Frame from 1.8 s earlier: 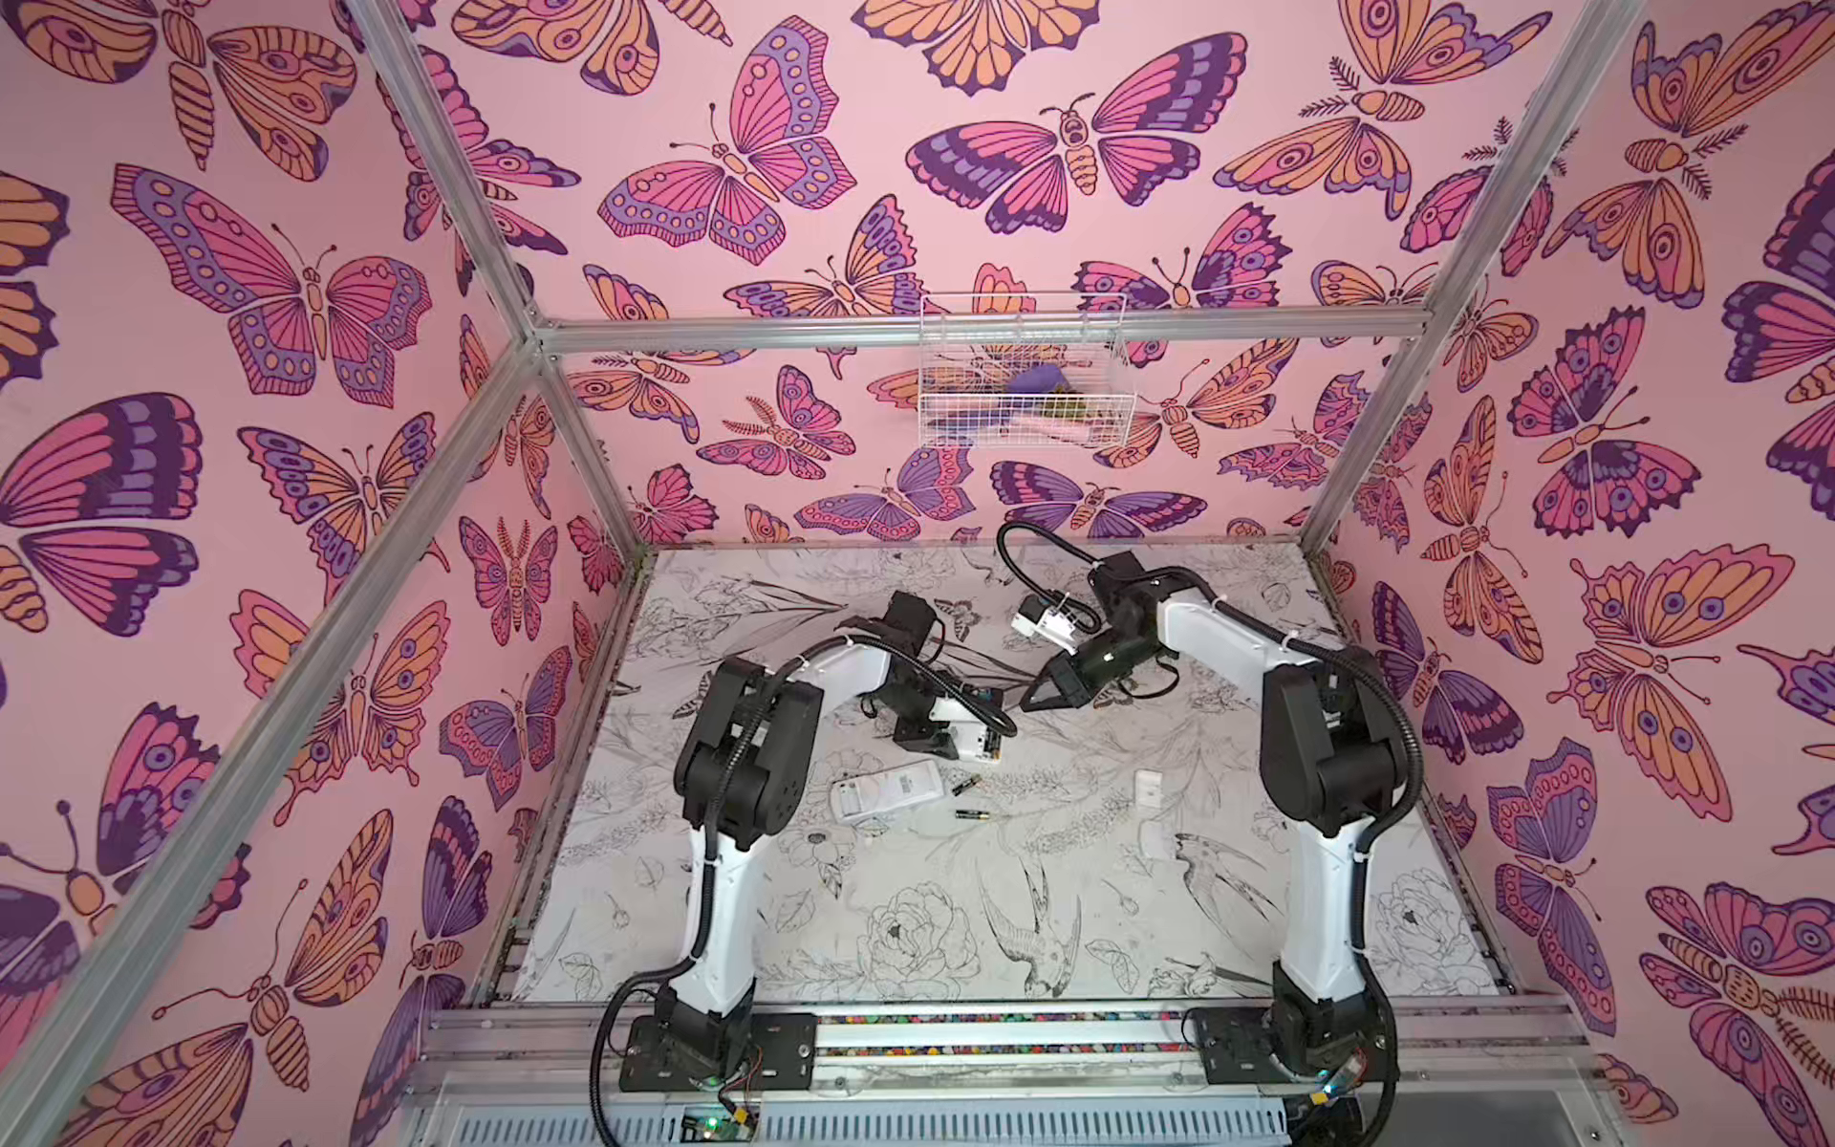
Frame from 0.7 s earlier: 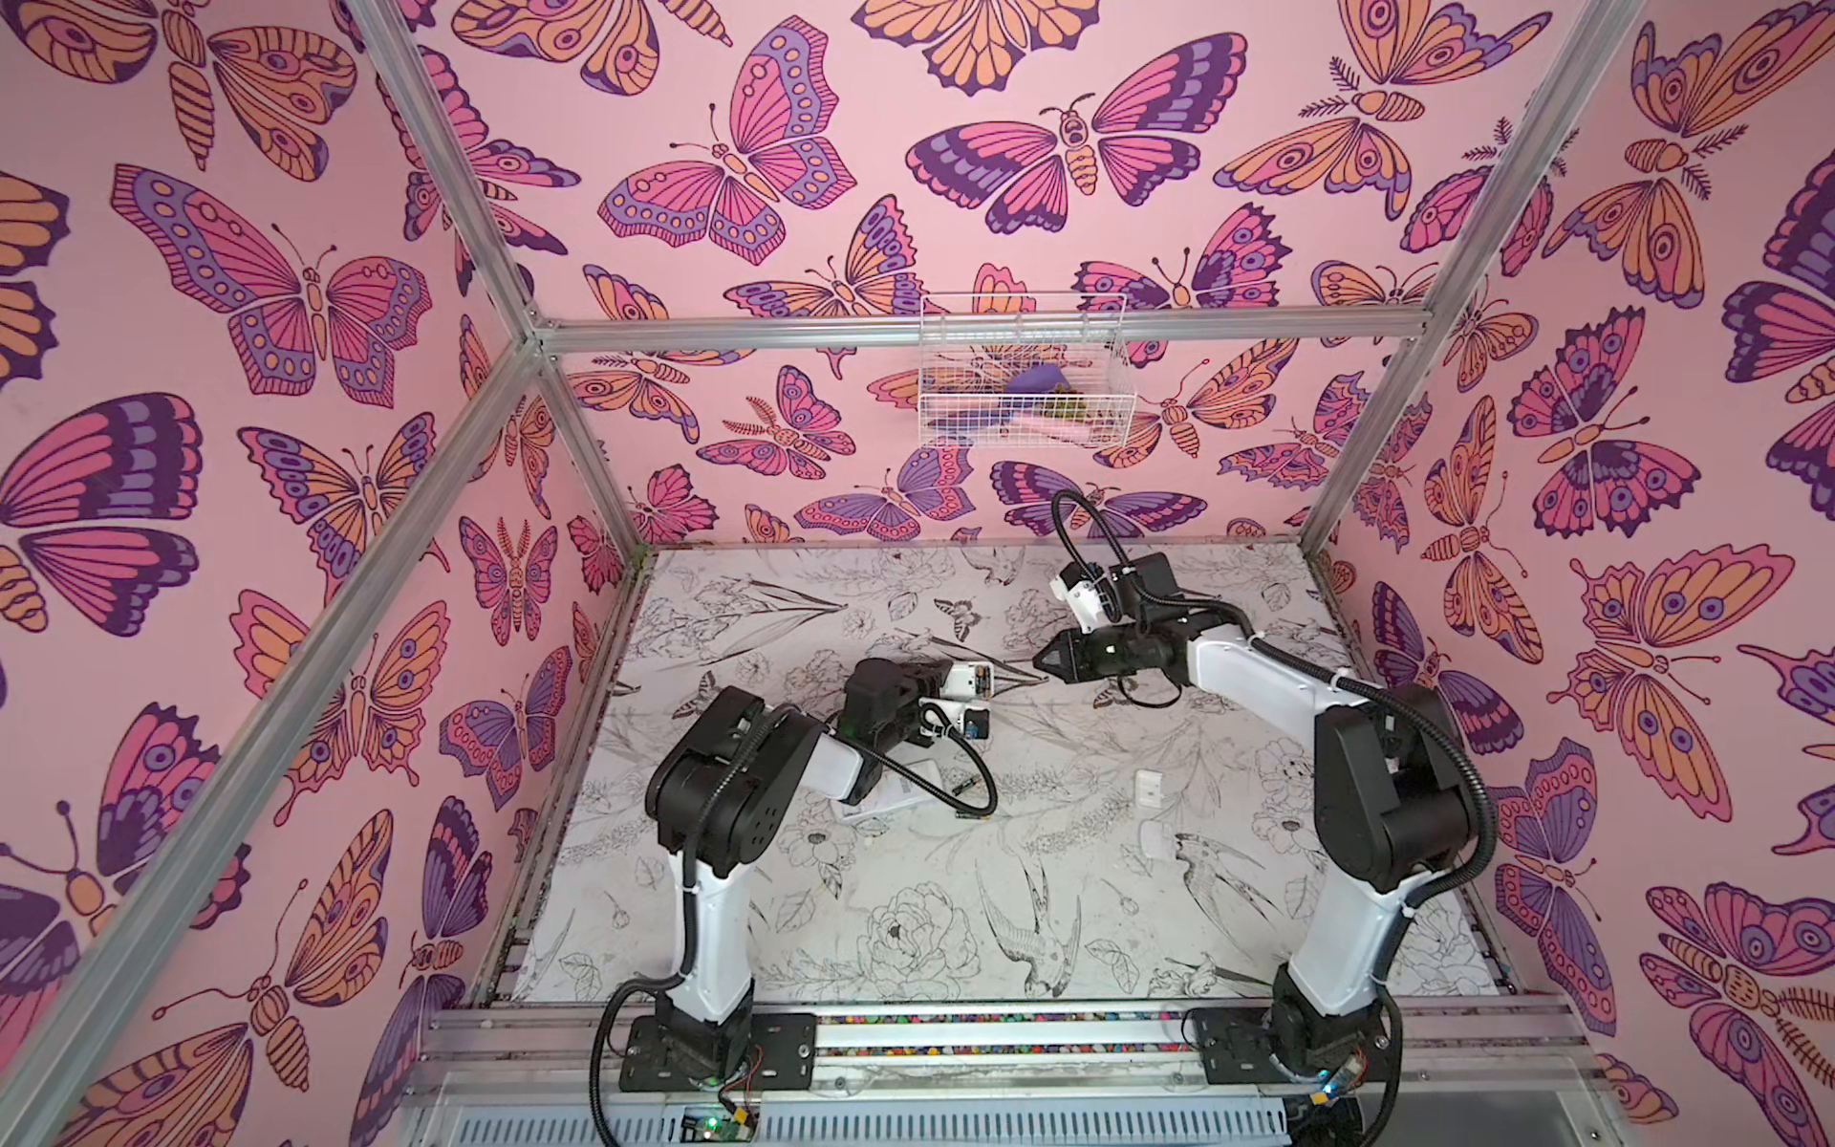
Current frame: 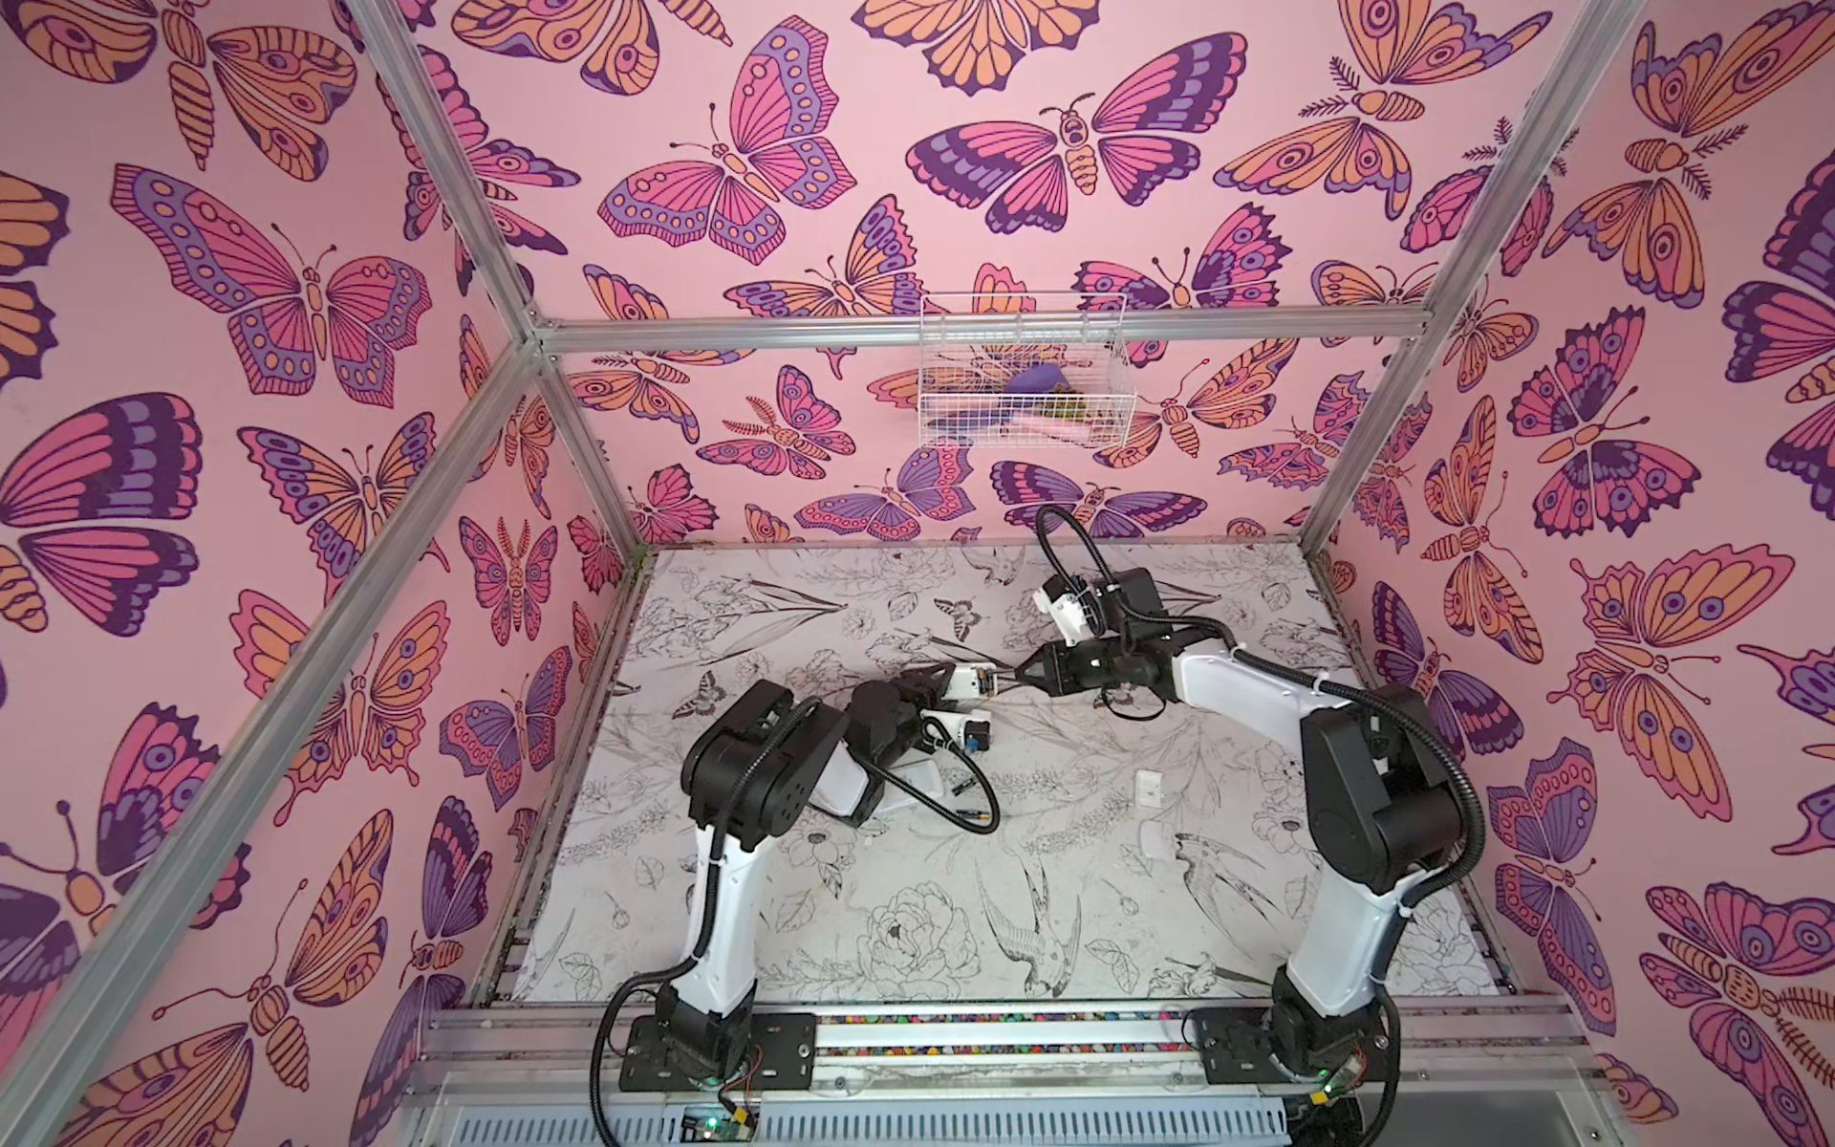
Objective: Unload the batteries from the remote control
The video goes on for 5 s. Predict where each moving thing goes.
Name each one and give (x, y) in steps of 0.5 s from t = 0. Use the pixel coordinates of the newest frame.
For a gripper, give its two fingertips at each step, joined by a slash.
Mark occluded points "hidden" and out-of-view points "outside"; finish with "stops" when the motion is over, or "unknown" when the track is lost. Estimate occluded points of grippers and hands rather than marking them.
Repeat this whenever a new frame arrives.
white remote control: (963, 682) (963, 680) (953, 651) (942, 622) (908, 659) (894, 696) (898, 703) stops
clear-handled screwdriver: (1018, 674) (1006, 662) (1018, 664) (1030, 665) (1020, 681) (1001, 693) (990, 696) (973, 693) (942, 681) (912, 676) (912, 672)
left gripper: (952, 697)/(955, 665) (952, 694)/(955, 662) (941, 669)/(951, 644) (930, 644)/(948, 627) (895, 672)/(920, 674) (880, 700)/(910, 713) (884, 700)/(918, 711) (892, 683)/(920, 691) (855, 673)/(881, 662) (844, 702)/(851, 679) (865, 726)/(857, 701)
right gripper: (1015, 668)/(1018, 680) (1004, 657)/(1006, 668) (1019, 658)/(1022, 669) (1035, 659)/(1037, 671) (1024, 675)/(1026, 686) (1003, 687)/(1006, 699) (992, 690)/(995, 702) (974, 685)/(977, 696) (940, 672)/(945, 684) (909, 669)/(915, 678) (911, 664)/(916, 674)

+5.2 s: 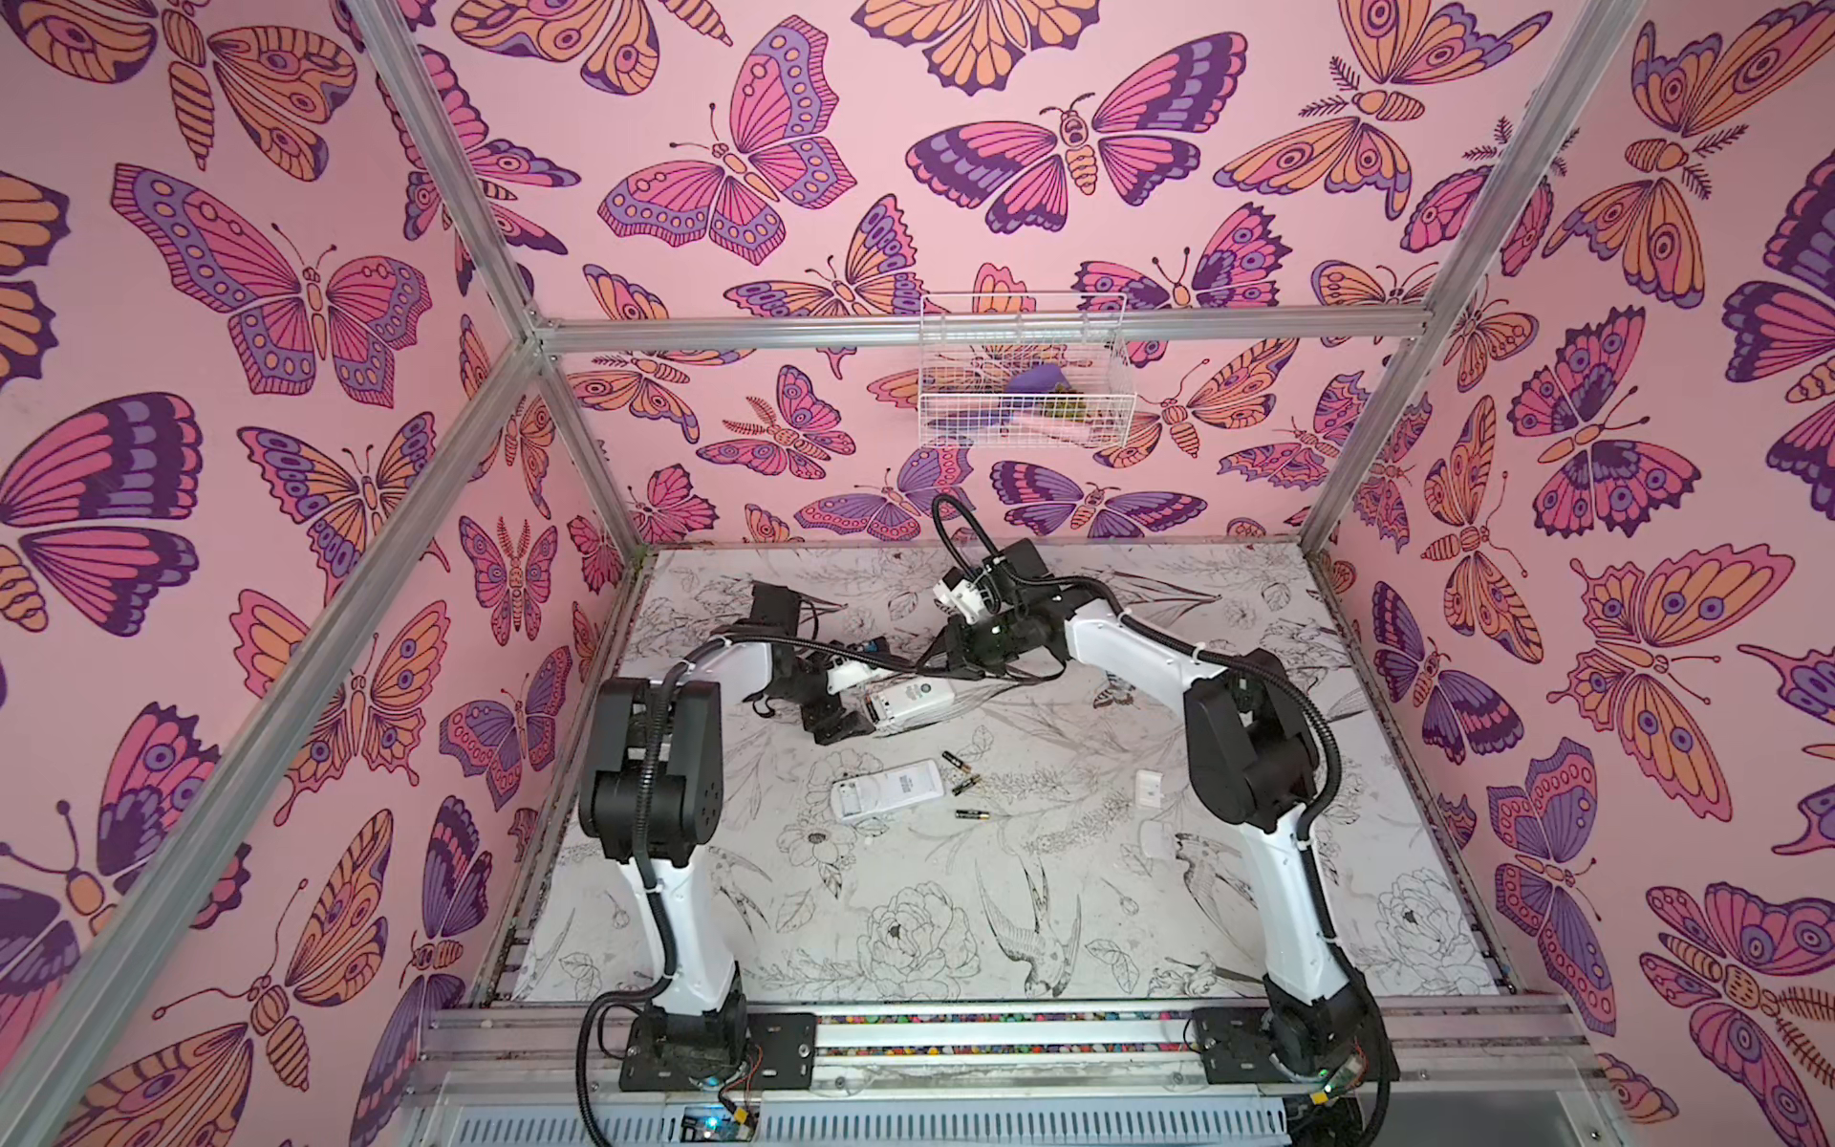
clear-handled screwdriver: (917, 668) (923, 685) (915, 688) (911, 690) (911, 689) (916, 686) (957, 667) (993, 663) (1025, 691) (1031, 708) (1032, 724)
left gripper: (872, 728)/(863, 703) (877, 731)/(869, 703) (877, 725)/(872, 700) (877, 723)/(872, 698) (875, 722)/(868, 697) (870, 720)/(862, 697) (857, 703)/(852, 679) (838, 693)/(847, 660) (834, 682)/(843, 648) stops
right gripper: (917, 660)/(923, 671) (920, 680)/(926, 688) (912, 682)/(917, 691) (908, 685)/(913, 693) (910, 684)/(916, 692) (919, 680)/(924, 689) (960, 661)/(965, 670) (996, 657)/(999, 668) (1028, 686)/(1028, 697) (1034, 702)/(1034, 714) (1033, 719)/(1032, 732)

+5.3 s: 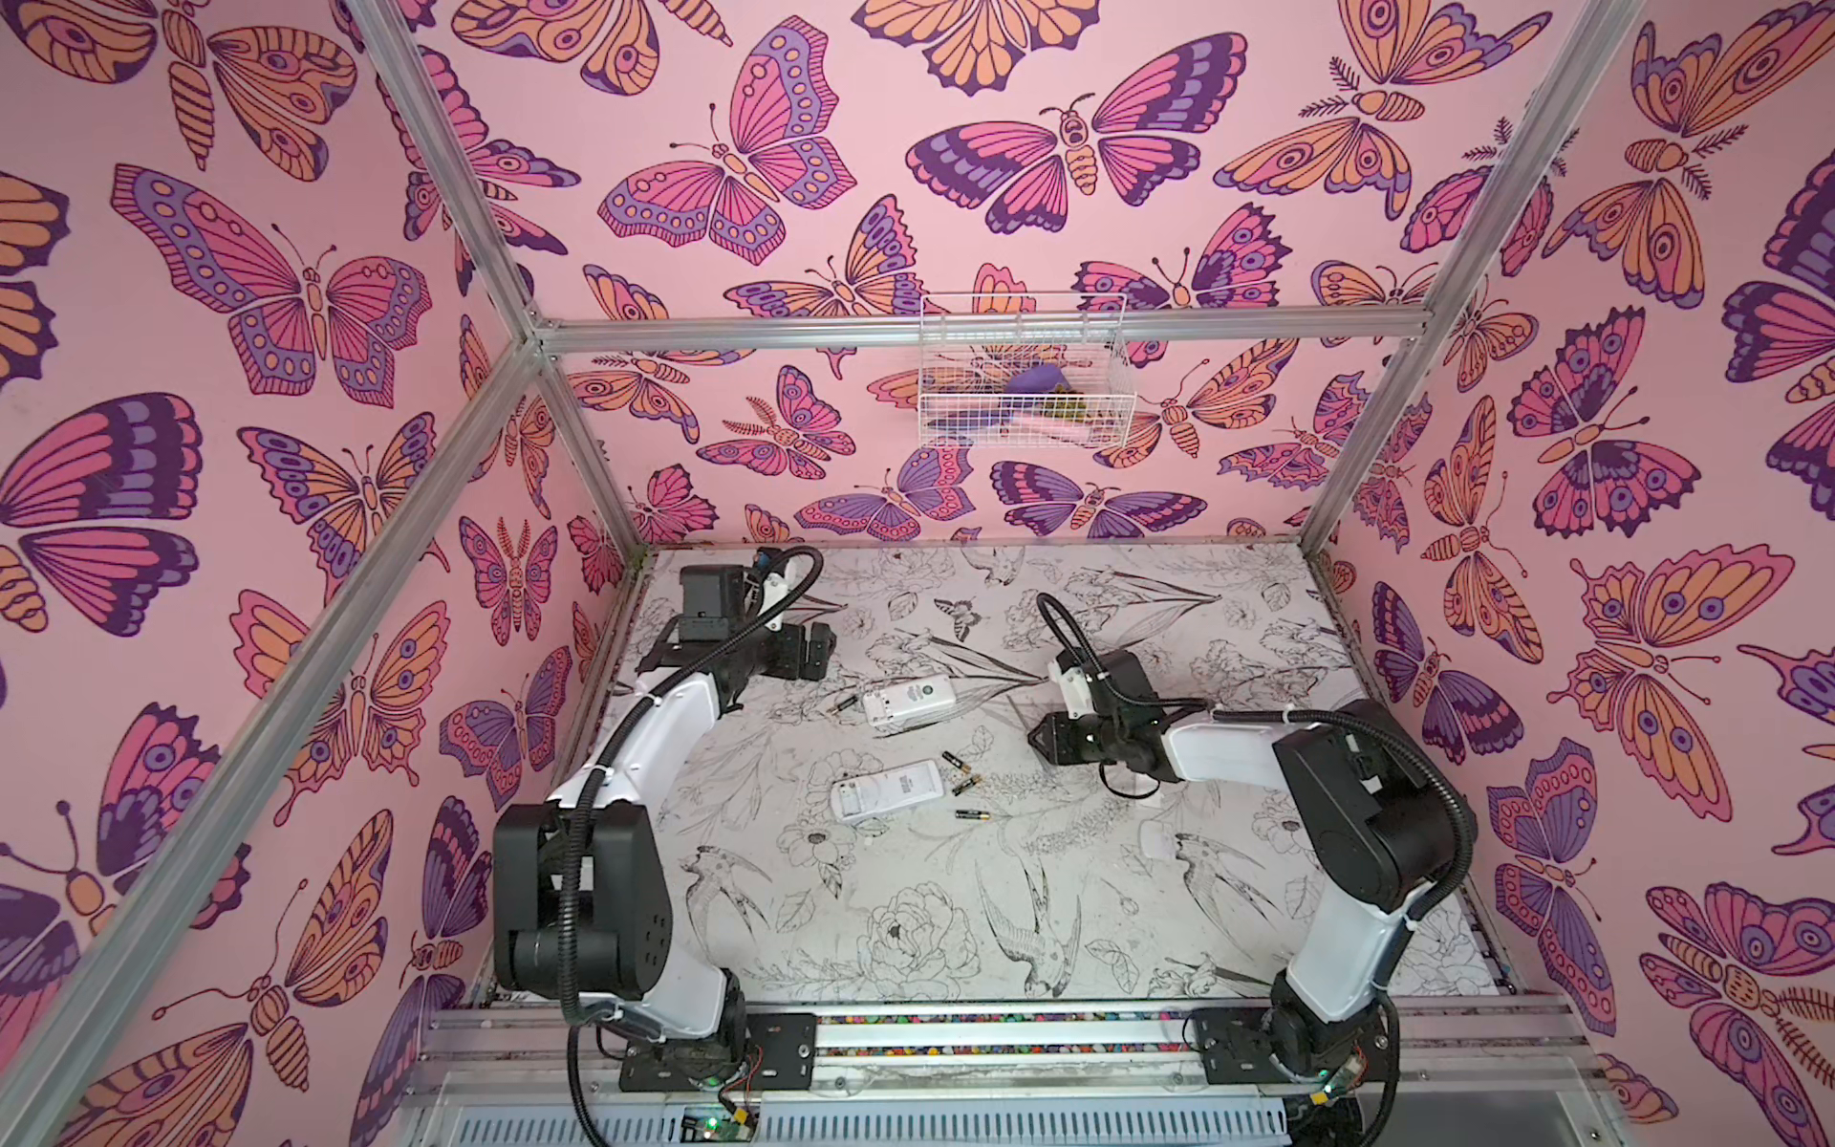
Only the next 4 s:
left gripper: (823, 677)/(834, 639) (825, 709)/(836, 672) (826, 741)/(836, 705) (821, 762)/(829, 728) (810, 769)/(814, 734) (802, 766)/(805, 734) stops
right gripper: (1032, 728)/(1029, 743) (1036, 704)/(1035, 724) (1082, 684)/(1084, 713) (1138, 681)/(1140, 715) (1167, 698)/(1165, 733) (1187, 704)/(1182, 738) stops

